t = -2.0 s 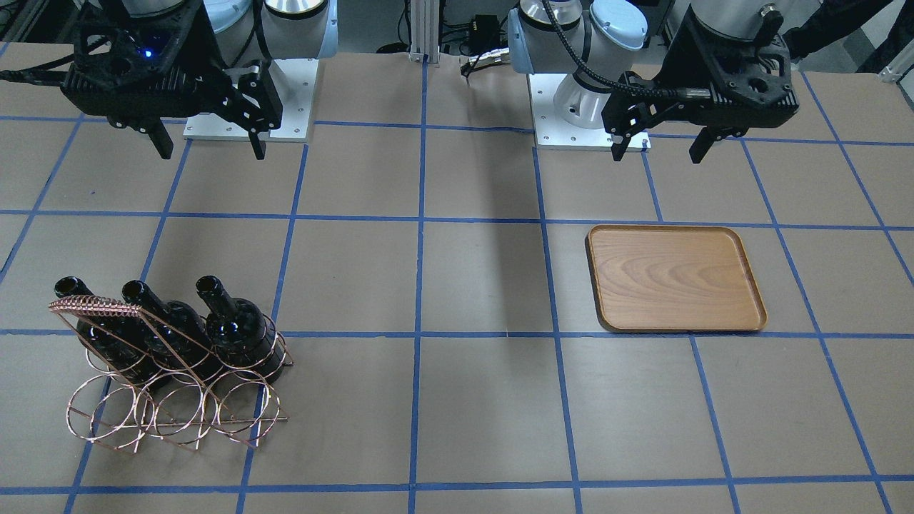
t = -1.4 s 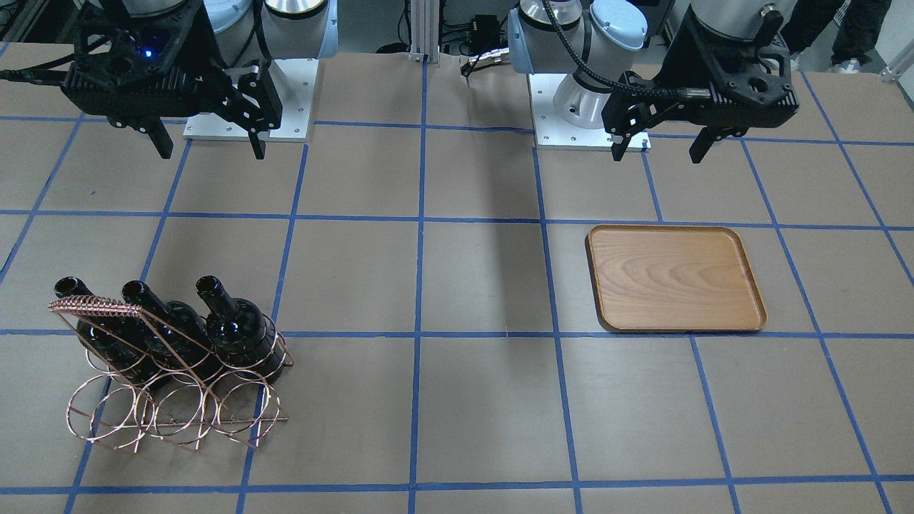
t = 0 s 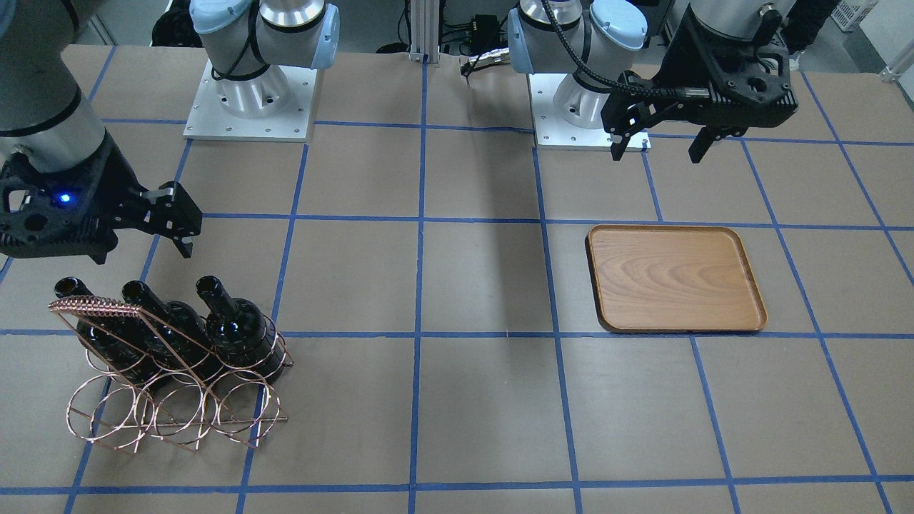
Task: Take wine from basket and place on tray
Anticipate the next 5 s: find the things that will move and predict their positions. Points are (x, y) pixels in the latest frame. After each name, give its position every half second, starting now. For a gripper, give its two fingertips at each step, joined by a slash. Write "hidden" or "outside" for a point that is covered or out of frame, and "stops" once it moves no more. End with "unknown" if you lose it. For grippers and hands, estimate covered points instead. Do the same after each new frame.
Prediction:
dark wine bottle: (174, 334) (174, 334) (174, 334) (174, 334) (174, 334) (174, 334) (174, 334) (162, 281) (162, 218) (256, 170) (342, 211)
robot's right gripper: (188, 255)/(110, 260) (176, 274)/(100, 277) (169, 287)/(98, 289) (174, 303)/(106, 305) (174, 305)/(121, 307) (175, 299)/(135, 301) (167, 296)/(144, 297) (141, 263)/(114, 264) (146, 145)/(115, 145) (254, 104)/(225, 103) (356, 158)/(330, 157)

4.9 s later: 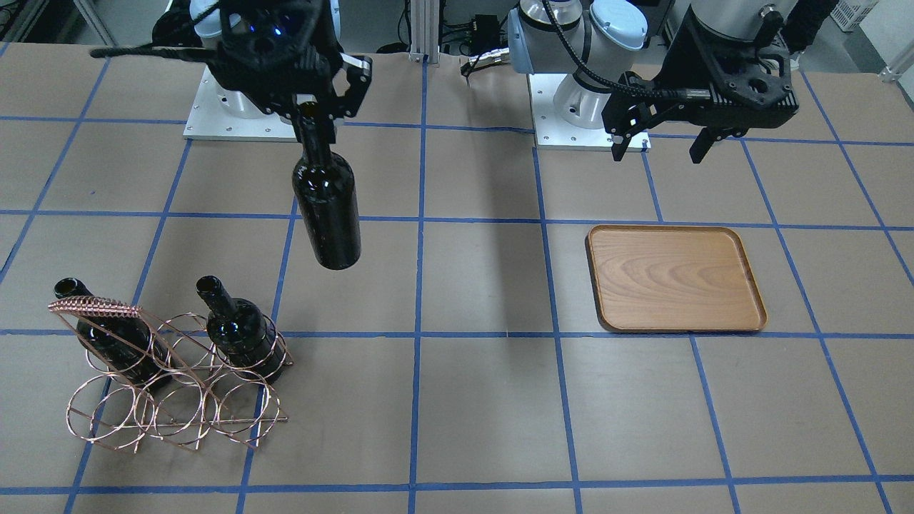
dark wine bottle: (326, 200) (411, 260) (430, 282) (435, 288) (435, 289) (436, 290) (436, 290) (436, 290) (436, 290) (436, 290) (446, 289)
robot's left gripper: (691, 158)/(619, 156) (691, 158)/(619, 156) (690, 158)/(619, 156) (691, 158)/(619, 156) (690, 158)/(619, 156) (690, 158)/(619, 156) (688, 160)/(617, 158) (650, 177)/(582, 181) (543, 216)/(476, 223) (468, 252)/(403, 254) (455, 257)/(411, 257)
robot's right gripper: (339, 146)/(313, 145) (428, 212)/(406, 209) (445, 239)/(424, 237) (446, 246)/(424, 244) (448, 250)/(392, 249) (311, 230)/(230, 230) (246, 185)/(163, 187) stops

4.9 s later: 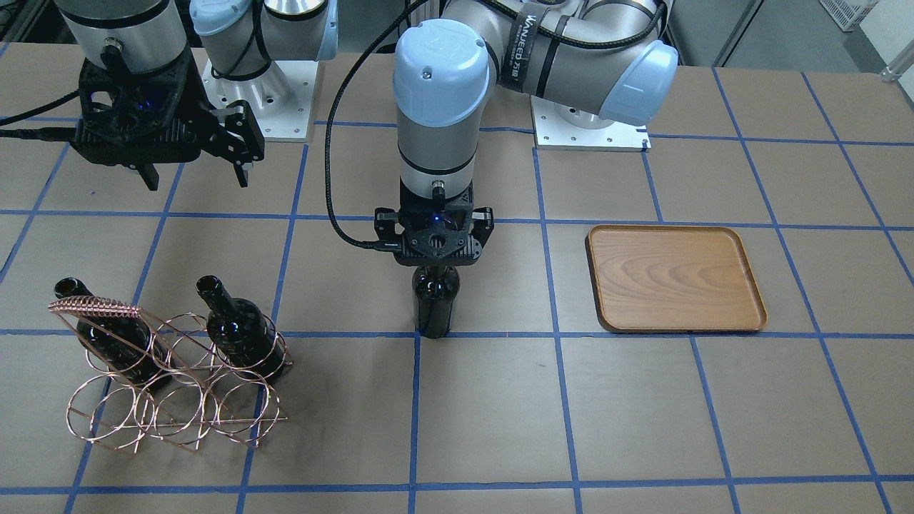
dark wine bottle: (436, 290) (497, 283) (558, 276) (641, 257) (700, 240) stops
robot's left gripper: (458, 257)/(408, 257) (463, 251)/(440, 251) (559, 239)/(536, 239) (704, 226)/(682, 226) (753, 198)/(733, 196) (754, 197)/(734, 196) (775, 194)/(729, 190) (790, 143)/(725, 140) (716, 117)/(648, 123) (701, 114)/(633, 120) (700, 114)/(632, 120)

